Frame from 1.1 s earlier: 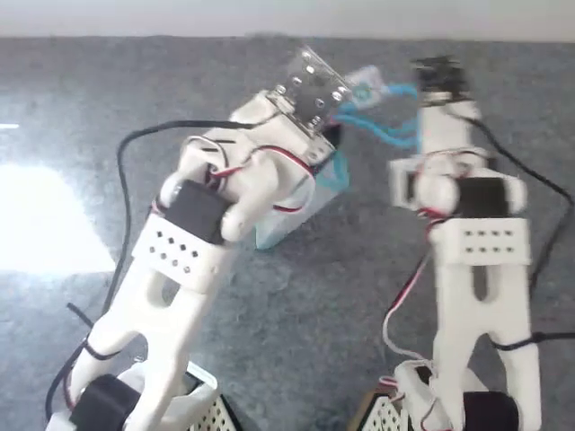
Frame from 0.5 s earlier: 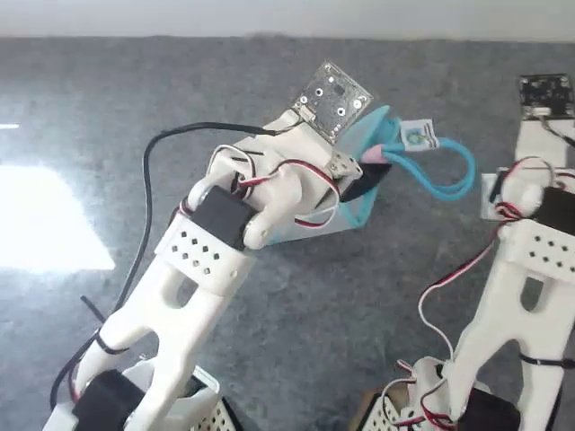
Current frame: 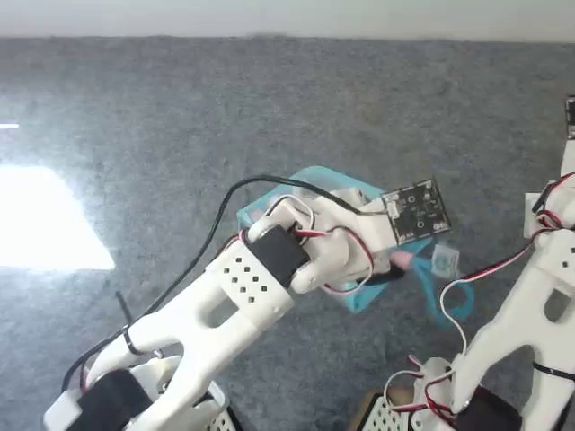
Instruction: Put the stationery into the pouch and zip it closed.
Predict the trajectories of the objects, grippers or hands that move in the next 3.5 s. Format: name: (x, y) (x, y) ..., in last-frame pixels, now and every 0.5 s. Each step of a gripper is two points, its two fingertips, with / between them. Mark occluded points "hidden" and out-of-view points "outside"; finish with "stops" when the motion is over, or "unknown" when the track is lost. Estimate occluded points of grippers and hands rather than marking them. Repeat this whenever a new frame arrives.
blue-trimmed mesh pouch: (333, 234) (298, 205) (284, 193) stops
left gripper: (407, 271)/(401, 259) (367, 222)/(340, 200) (305, 196)/(261, 174) (254, 214)/(201, 206) (238, 243)/(185, 240) (234, 264)/(185, 259) (233, 272)/(185, 267) (233, 272)/(185, 267)
right gripper: outside (534, 183)/(505, 186) (520, 195)/(466, 204) (500, 222)/(429, 238) (498, 246)/(428, 259) (507, 264)/(437, 268) (511, 271)/(441, 272) (512, 271)/(441, 272)

